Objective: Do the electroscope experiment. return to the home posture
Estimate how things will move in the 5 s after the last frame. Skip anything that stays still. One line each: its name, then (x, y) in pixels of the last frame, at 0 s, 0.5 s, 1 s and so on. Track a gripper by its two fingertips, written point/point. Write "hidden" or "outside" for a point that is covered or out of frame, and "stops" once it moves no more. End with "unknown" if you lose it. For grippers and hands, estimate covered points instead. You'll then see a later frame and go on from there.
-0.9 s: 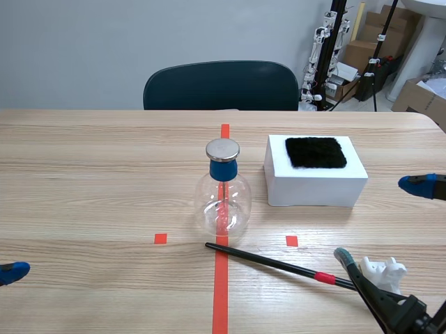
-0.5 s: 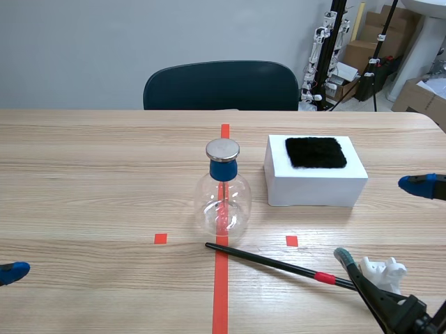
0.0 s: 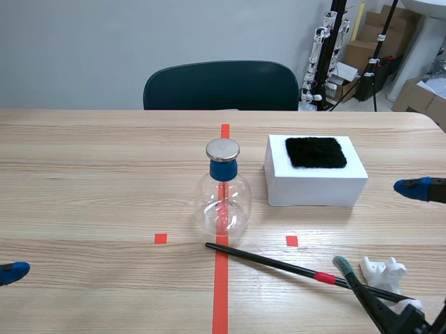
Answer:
robot's left gripper: (27, 274)/outside (27, 274)/outside outside outside (16, 144)/(60, 231) (9, 143)/(71, 213) (13, 164)/(72, 233) stops
robot's right gripper: (342, 259)/(398, 191) (325, 264)/(383, 196) (354, 265)/(431, 201) (367, 238)/outside (356, 245)/(441, 178) (338, 279)/(409, 195) stops

